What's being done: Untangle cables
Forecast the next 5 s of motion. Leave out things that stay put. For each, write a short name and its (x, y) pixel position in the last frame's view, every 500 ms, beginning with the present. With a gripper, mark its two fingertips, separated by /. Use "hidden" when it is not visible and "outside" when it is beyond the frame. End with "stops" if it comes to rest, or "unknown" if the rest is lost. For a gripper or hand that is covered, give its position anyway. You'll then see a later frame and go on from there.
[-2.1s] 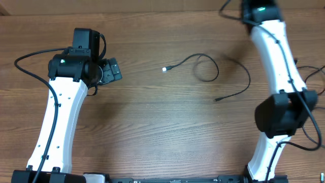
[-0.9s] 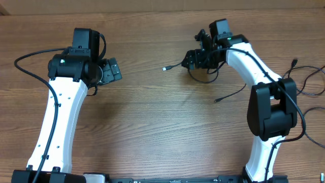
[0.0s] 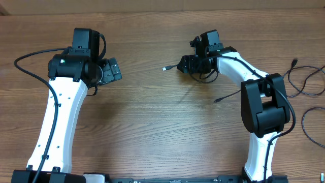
black USB cable with silver plug: (212, 73) (212, 72) (218, 60) (233, 26) hidden (270, 34) (263, 36) (255, 36) (246, 37) (244, 37) (244, 37)
robot's right gripper: (179, 67)/(193, 67) (180, 67)/(182, 67) (206, 50)/(206, 50) outside outside (282, 17)/(298, 26) (251, 6)/(268, 13) (228, 21)/(245, 29) (218, 42)/(246, 44) stops

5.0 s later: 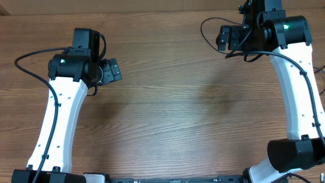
robot's left gripper: (88, 82)/(115, 73) (89, 79)/(115, 70) (89, 94)/(112, 88) (88, 107)/(111, 102) (83, 109)/(109, 105) stops
robot's right gripper: (218, 42)/(246, 44) (219, 42)/(246, 44) (219, 42)/(246, 44) (219, 42)/(246, 45) (219, 42)/(246, 44) (219, 42)/(246, 44) (219, 42)/(246, 45) (219, 42)/(246, 44) (200, 38)/(226, 37) (207, 69)/(231, 67) (223, 93)/(247, 89)

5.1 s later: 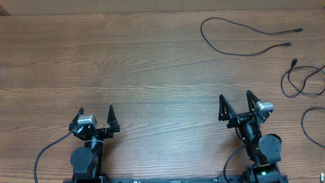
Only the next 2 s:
robot's right gripper: (223, 96)/(247, 93) (223, 105)/(247, 102) (236, 102)/(263, 101) stops

